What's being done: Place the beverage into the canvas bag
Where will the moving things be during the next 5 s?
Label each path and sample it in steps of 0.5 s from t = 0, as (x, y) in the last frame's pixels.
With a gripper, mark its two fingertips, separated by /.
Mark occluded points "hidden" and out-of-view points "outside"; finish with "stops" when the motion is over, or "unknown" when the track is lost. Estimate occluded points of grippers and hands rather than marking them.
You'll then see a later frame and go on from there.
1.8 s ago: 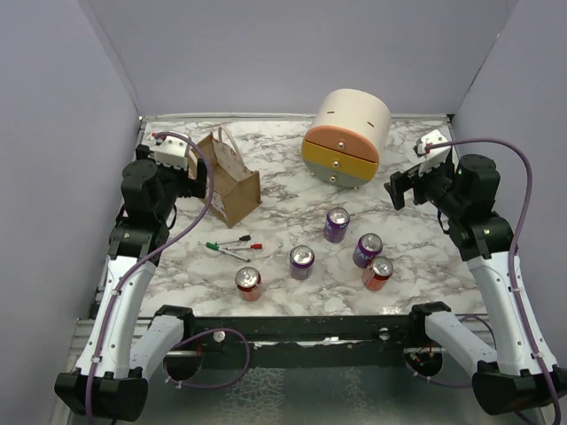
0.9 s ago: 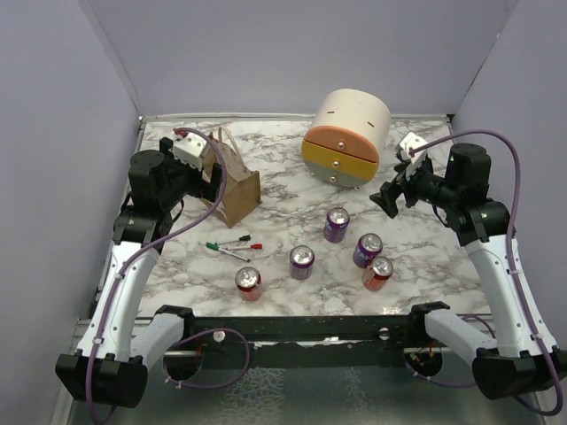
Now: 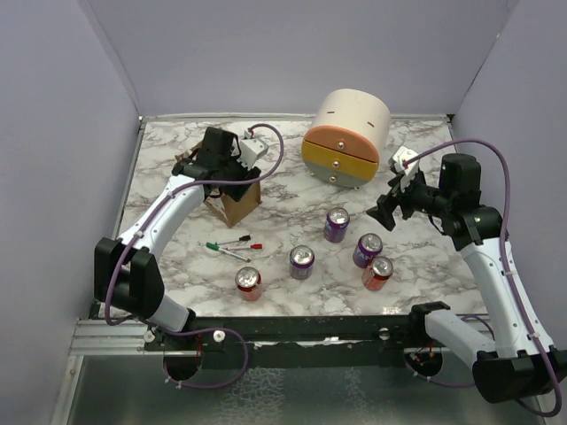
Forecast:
brown canvas bag: (228, 181) (245, 184) (264, 188) (276, 191) stops
purple soda can: (301, 262) (301, 262) (301, 262) (301, 262) (301, 262) (301, 262) (310, 248) (315, 213) hidden hidden (268, 168)
robot's left gripper: (232, 179)/(246, 192) (248, 191)/(249, 191) (291, 199)/(296, 202) (296, 194)/(310, 215) (296, 233)/(292, 266) (306, 241)/(300, 272) (307, 250)/(302, 271) (312, 199)/(312, 223) (284, 164)/(294, 187) (267, 140)/(282, 158) (256, 144)/(272, 157)
robot's right gripper: (367, 210)/(388, 183) (366, 212)/(386, 186) (363, 216)/(380, 189) (358, 220)/(376, 195) (365, 208)/(388, 184) stops

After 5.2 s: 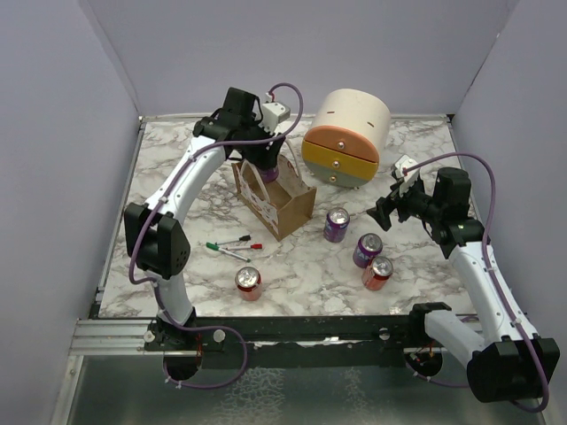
purple soda can: (268, 168) (272, 173) stops
robot's left gripper: (259, 151)/(275, 164) (263, 157)/(278, 168) (263, 166)/(278, 176) (262, 164)/(278, 174) (262, 167)/(277, 176) (263, 166)/(278, 176) (262, 163)/(282, 175) (259, 148)/(280, 163) (242, 116)/(266, 139) (243, 186)/(254, 218) (226, 246)/(227, 277)

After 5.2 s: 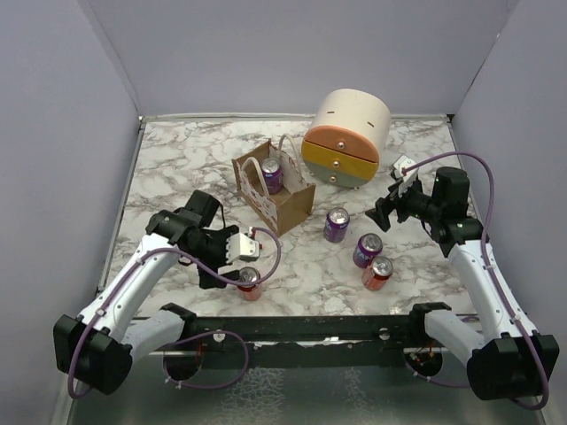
red soda can: (249, 283) (250, 283) (257, 277) (273, 245) (284, 184) (275, 148) (267, 153) (265, 167) (262, 173) stops
robot's left gripper: (227, 257)/(226, 287) (251, 265)/(245, 295) (255, 268)/(251, 291) (270, 234)/(268, 259) (274, 157)/(286, 182) (249, 128)/(268, 144) (255, 136)/(273, 151) (255, 152)/(272, 166) (250, 159)/(266, 173) (247, 160)/(263, 174) (246, 162)/(262, 175)

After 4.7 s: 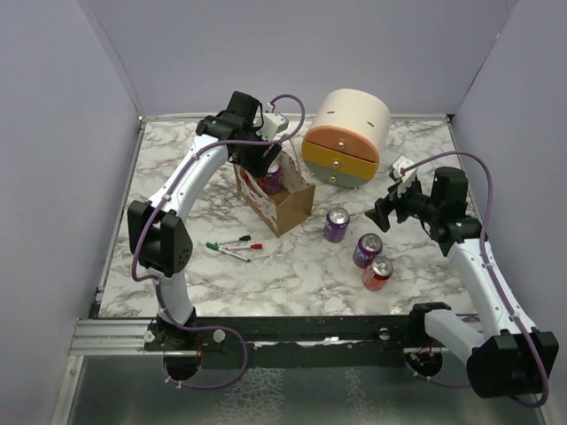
robot's left gripper: (247, 160)/(263, 174) (246, 163)/(262, 176) (246, 166)/(261, 179) (247, 170)/(262, 183) (247, 173)/(262, 185) (246, 171)/(264, 186) (246, 164)/(265, 180) (248, 146)/(269, 163) (251, 133)/(272, 151) (272, 144)/(288, 166) (269, 162)/(285, 182)

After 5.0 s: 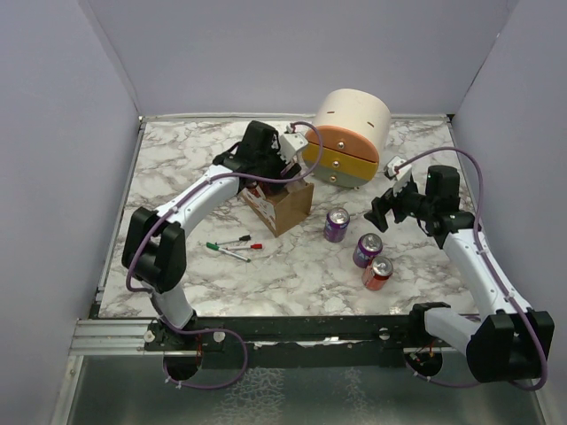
robot's left gripper: (269, 163)/(285, 183) (268, 167)/(285, 186) (269, 159)/(287, 179) (268, 164)/(285, 181) (270, 166)/(284, 179) (272, 167)/(285, 180) (271, 167)/(285, 180) (269, 167)/(285, 183) (265, 145)/(286, 166) (310, 178)/(317, 209) (329, 206)/(331, 235)
robot's right gripper: (365, 214)/(386, 193) (365, 215)/(386, 195) (365, 216)/(386, 195) (365, 216)/(386, 195) (365, 216)/(386, 195) (365, 216)/(386, 195) (365, 216)/(386, 195) (365, 216)/(386, 195) (365, 216)/(386, 195) (370, 212)/(393, 193) (382, 205)/(410, 190)

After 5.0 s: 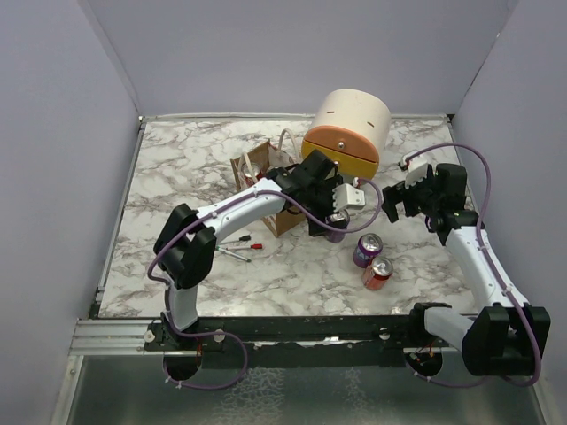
purple soda can: (336, 225) (336, 225) (335, 224) (333, 222) hidden (274, 191) (277, 188) stops
robot's left gripper: (329, 206)/(331, 235) (336, 210)/(338, 234) (341, 211)/(345, 231) (338, 215)/(340, 234) (335, 187)/(334, 213) (290, 181)/(295, 206) (279, 160)/(290, 181) (279, 159)/(292, 176) (278, 162)/(290, 180) (278, 159)/(291, 177) (272, 164)/(285, 182)

